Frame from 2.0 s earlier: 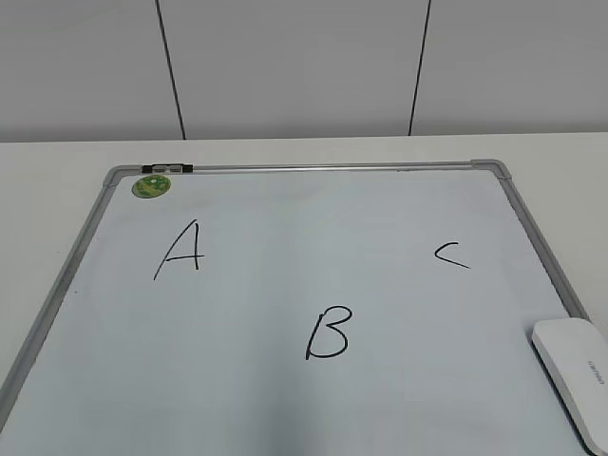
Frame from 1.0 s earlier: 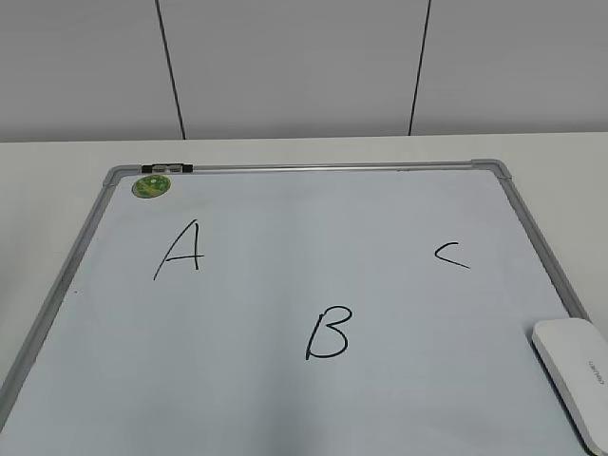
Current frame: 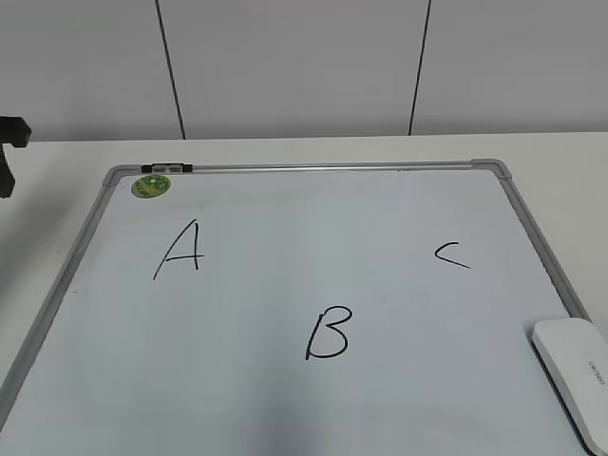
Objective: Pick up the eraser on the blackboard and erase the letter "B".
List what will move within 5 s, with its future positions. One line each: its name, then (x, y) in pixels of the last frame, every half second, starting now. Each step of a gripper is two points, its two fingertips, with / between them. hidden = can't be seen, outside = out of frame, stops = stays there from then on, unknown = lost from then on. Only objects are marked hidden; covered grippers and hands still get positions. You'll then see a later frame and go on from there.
robot's left gripper: (48, 167)/(70, 167) (73, 199)/(93, 200) (90, 235)/(109, 236) (97, 247)/(115, 248) (105, 250)/(123, 250) (113, 250)/(117, 250) stops
robot's right gripper: outside outside outside outside outside outside outside outside outside outside (584, 376)/outside

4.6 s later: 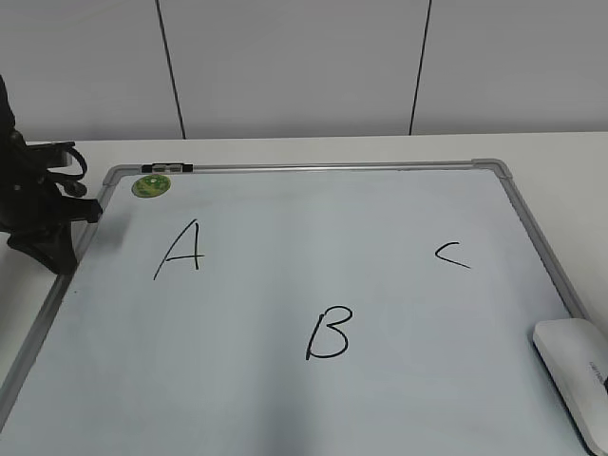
white board eraser: (580, 385) (580, 385) (580, 385) (580, 385) (581, 382) (563, 358) (489, 301) (409, 289) (382, 313) (373, 315) (342, 334)
robot's right gripper: outside (575, 375)/outside (558, 383)/outside (552, 396)/outside (560, 396)/outside (551, 359)/(604, 353) (454, 302)/(500, 290) (372, 300)/(413, 283) (349, 326)/(388, 307) (337, 332)/(375, 310) (307, 345)/(346, 322)

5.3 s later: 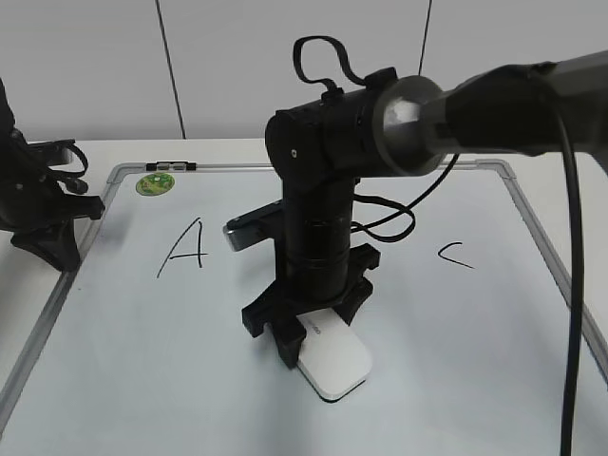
white board eraser: (324, 345) (318, 351) (325, 343) (347, 324) (353, 320) (329, 339) (300, 364) (314, 359) (327, 354) (371, 320) (456, 285)
robot's right gripper: (282, 363)/(322, 337) (276, 367)/(317, 340) (282, 358)/(326, 336) (321, 329)/(363, 313) (325, 328)/(367, 310) (286, 358)/(328, 334) (259, 376)/(304, 354) (271, 374)/(316, 351) (297, 362)/(341, 337) (336, 334)/(378, 311) (441, 256)/(488, 243)

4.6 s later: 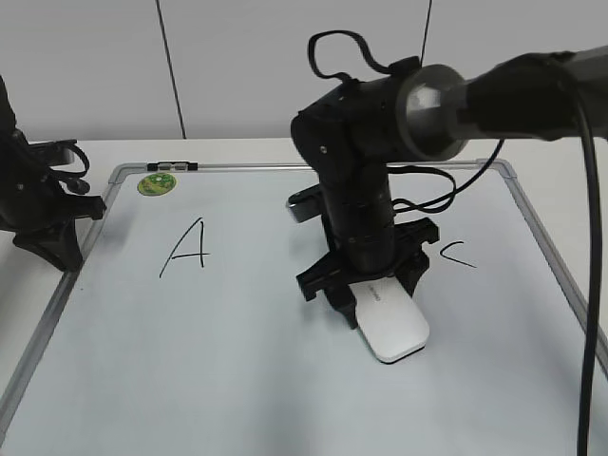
white board eraser: (384, 311) (484, 276) (545, 260) (553, 257) (547, 257) (540, 270) stops
robot's left gripper: (121, 248)/(122, 248) (120, 248)/(122, 248) (120, 248)/(122, 248) (120, 249)/(121, 249) (121, 249)/(122, 249) (121, 249)/(122, 249) (121, 249)/(122, 249) (76, 224)/(117, 225) (44, 188)/(92, 190) outside/(49, 132) outside
robot's right gripper: (353, 321)/(396, 299) (479, 253)/(529, 241) (510, 257)/(559, 256) (525, 261)/(573, 259) (515, 264)/(560, 261) (511, 279)/(556, 276) (508, 272)/(565, 268) (511, 241)/(567, 236) (519, 224)/(574, 222) (522, 188)/(585, 183) (563, 241)/outside

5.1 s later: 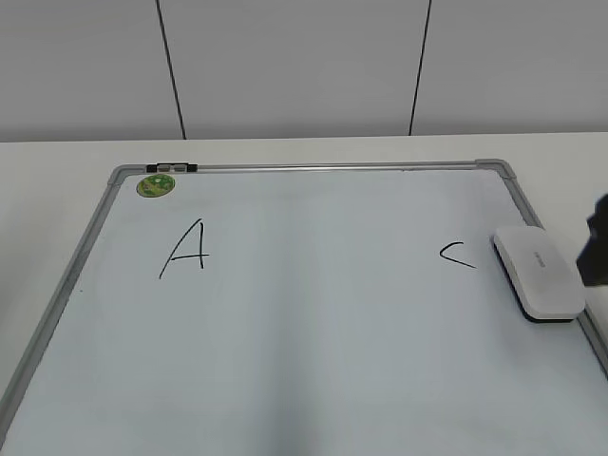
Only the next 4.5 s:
robot's right gripper: (589, 272)/outside outside outside outside outside outside outside outside stops

